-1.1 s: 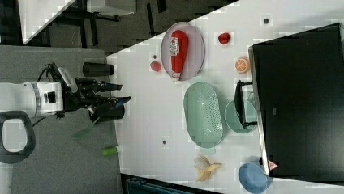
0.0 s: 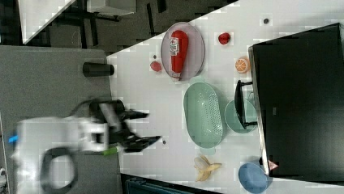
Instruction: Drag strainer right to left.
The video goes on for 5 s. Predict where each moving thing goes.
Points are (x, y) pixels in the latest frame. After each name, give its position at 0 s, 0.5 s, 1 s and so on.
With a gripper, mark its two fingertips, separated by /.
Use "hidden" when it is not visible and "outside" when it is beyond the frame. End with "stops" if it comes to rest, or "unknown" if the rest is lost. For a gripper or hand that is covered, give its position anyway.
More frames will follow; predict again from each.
green oval strainer: (204, 115) (204, 115) (204, 115) (204, 115) (197, 116) (187, 118) (176, 120) (169, 118) (161, 117) (150, 116) (144, 116)
robot gripper: (149, 114)/(161, 137) (180, 108)/(188, 131) (196, 105)/(202, 128) (201, 105)/(205, 126) (196, 106)/(199, 126) (185, 107)/(188, 127) (175, 109)/(177, 128) (166, 108)/(169, 127) (158, 108)/(161, 125) (149, 107)/(151, 124) (133, 104)/(136, 122)

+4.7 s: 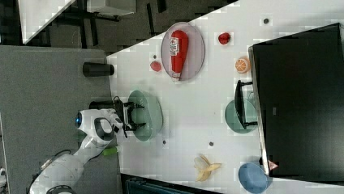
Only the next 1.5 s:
green oval strainer: (145, 115) (144, 117) (142, 119) (140, 122)
robot gripper: (145, 107)/(146, 124) (123, 102)/(128, 120) (102, 96)/(110, 117) (80, 90)/(92, 114)

